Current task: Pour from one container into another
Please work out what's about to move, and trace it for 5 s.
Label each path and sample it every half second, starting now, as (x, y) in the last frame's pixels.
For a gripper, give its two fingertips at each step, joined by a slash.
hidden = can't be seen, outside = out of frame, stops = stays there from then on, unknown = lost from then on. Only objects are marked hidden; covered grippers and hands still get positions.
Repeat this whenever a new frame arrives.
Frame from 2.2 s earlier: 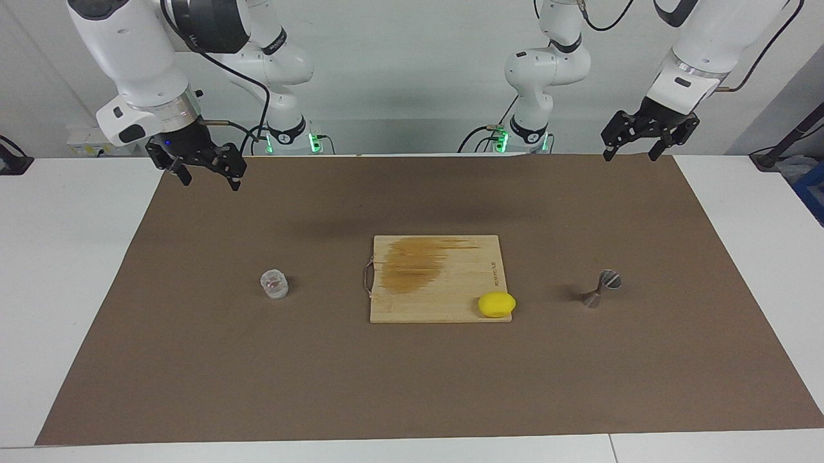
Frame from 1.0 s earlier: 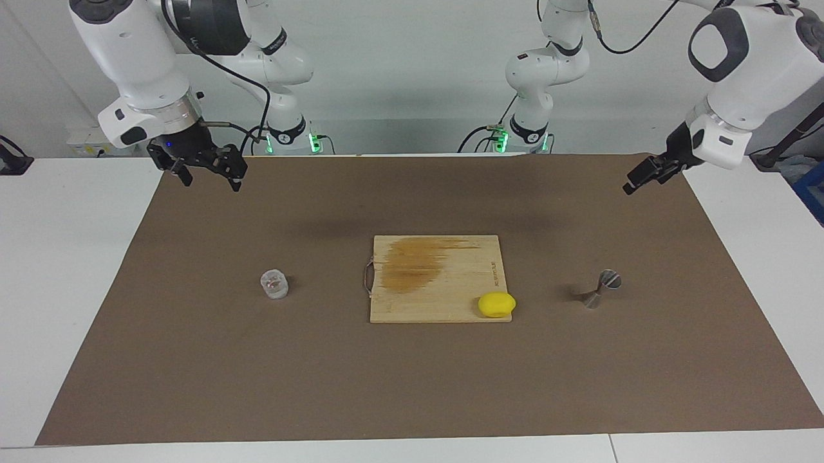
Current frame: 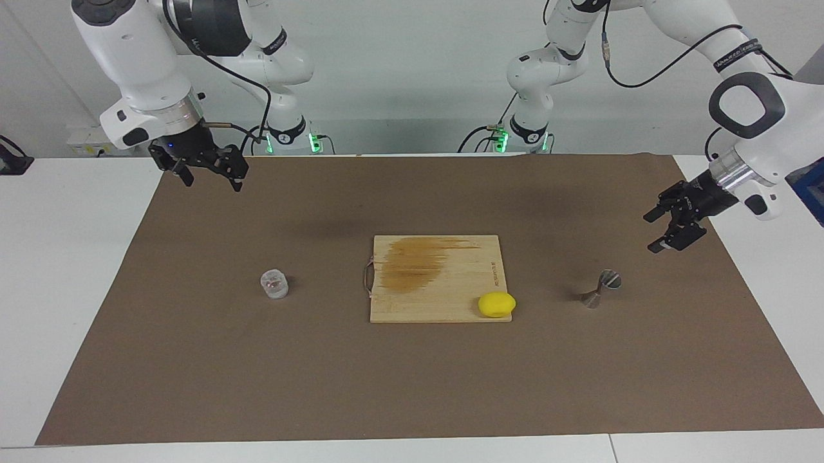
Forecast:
robot's left gripper: (660, 261)/(640, 231) (665, 259)/(628, 234) (658, 261)/(618, 243) (628, 277)/(591, 261) (630, 279)/(592, 266) (641, 284)/(602, 272) (638, 289)/(599, 277) (635, 291)/(602, 281) (631, 292)/(600, 282) (625, 293)/(604, 286) (629, 297)/(606, 291)
robot's right gripper: (192, 183)/(237, 188) (191, 181)/(235, 185) (189, 185)/(229, 192) (208, 202)/(231, 221) (229, 226)/(237, 257) (242, 250)/(241, 282) (249, 259)/(243, 291) (252, 269)/(244, 300) (264, 269)/(257, 300) (267, 270)/(261, 302) (277, 272)/(271, 303)

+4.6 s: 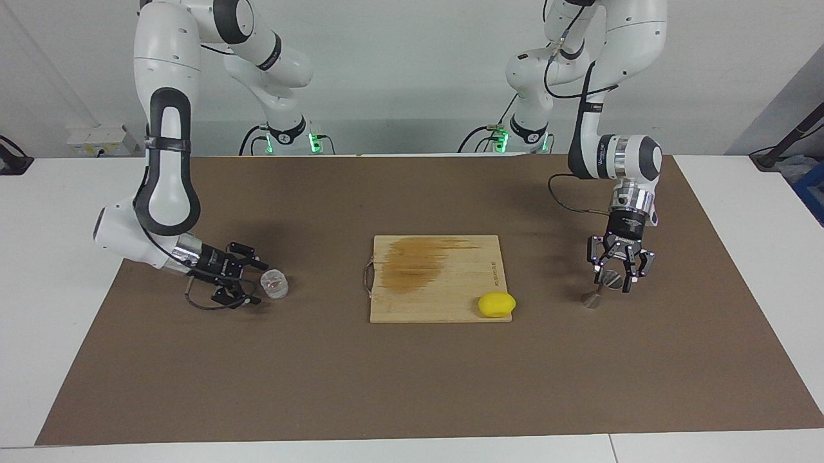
small clear glass cup: (274, 283) (274, 283) (274, 283) (274, 283) (274, 283) (274, 283) (274, 283) (276, 282) (279, 281) (290, 279) (312, 277)
metal jigger: (601, 288) (595, 294) (579, 295) (477, 276) (426, 268) (405, 274) stops
robot's left gripper: (625, 293)/(604, 286) (625, 298)/(602, 292) (575, 296)/(551, 286) (486, 276)/(466, 263) (432, 274)/(416, 260) (408, 281)/(393, 267) (404, 283)/(390, 268) (404, 285)/(389, 270) (405, 285)/(389, 269) (416, 287)/(389, 261) (415, 270)/(386, 245)
robot's right gripper: (268, 271)/(262, 302) (277, 272)/(272, 303) (280, 271)/(275, 302) (281, 271)/(276, 302) (281, 271)/(276, 302) (284, 274)/(280, 299) (284, 276)/(281, 298) (285, 278)/(283, 296) (289, 279)/(287, 296) (297, 279)/(296, 296) (317, 276)/(316, 295)

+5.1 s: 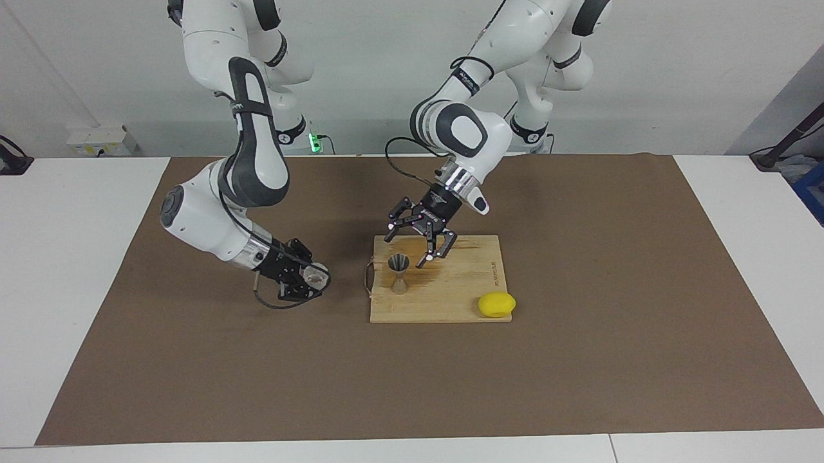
small clear glass cup: (315, 277) (334, 273) (360, 266) (376, 261) stops
robot's left gripper: (418, 268)/(388, 244) (473, 290)/(436, 267) (478, 294)/(449, 270) (486, 296)/(475, 279) (531, 298)/(533, 284) (554, 278)/(576, 263) (578, 253)/(612, 244) (605, 224)/(644, 223) (594, 205)/(634, 206) (609, 187)/(650, 188) (609, 173)/(651, 174)
robot's right gripper: (321, 276)/(319, 295) (341, 272)/(339, 291) (360, 266)/(360, 285) (375, 260)/(378, 277) (372, 261)/(377, 277) stops

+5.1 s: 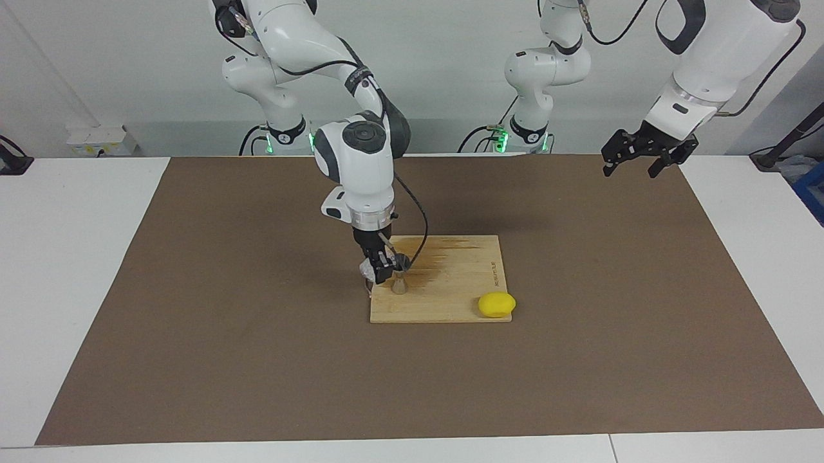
small clear glass cup: (375, 266) (375, 266) (376, 265) (377, 265) (379, 264) (347, 275) (313, 283) (289, 289) (280, 288) stops
robot's right gripper: (372, 267)/(380, 282) (374, 266)/(382, 281) (374, 266)/(380, 282) (376, 266)/(381, 282) (373, 267)/(377, 284) (348, 277)/(349, 295) (321, 284)/(319, 302) (293, 289)/(291, 306) (288, 288)/(286, 304) (291, 286)/(288, 302) (282, 281)/(276, 311)

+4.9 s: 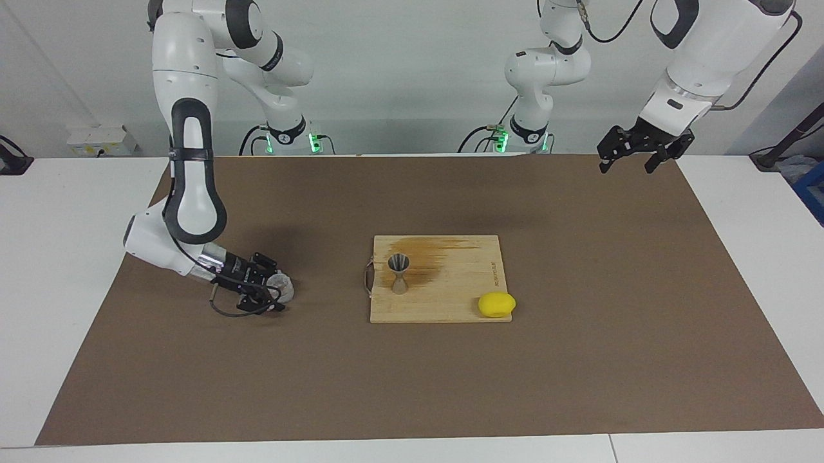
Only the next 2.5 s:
robot's right gripper: (285, 281)/(279, 311) (262, 271)/(262, 299) (242, 257)/(258, 278) (256, 246)/(288, 256) (224, 211)/(262, 221) (190, 185)/(233, 195)

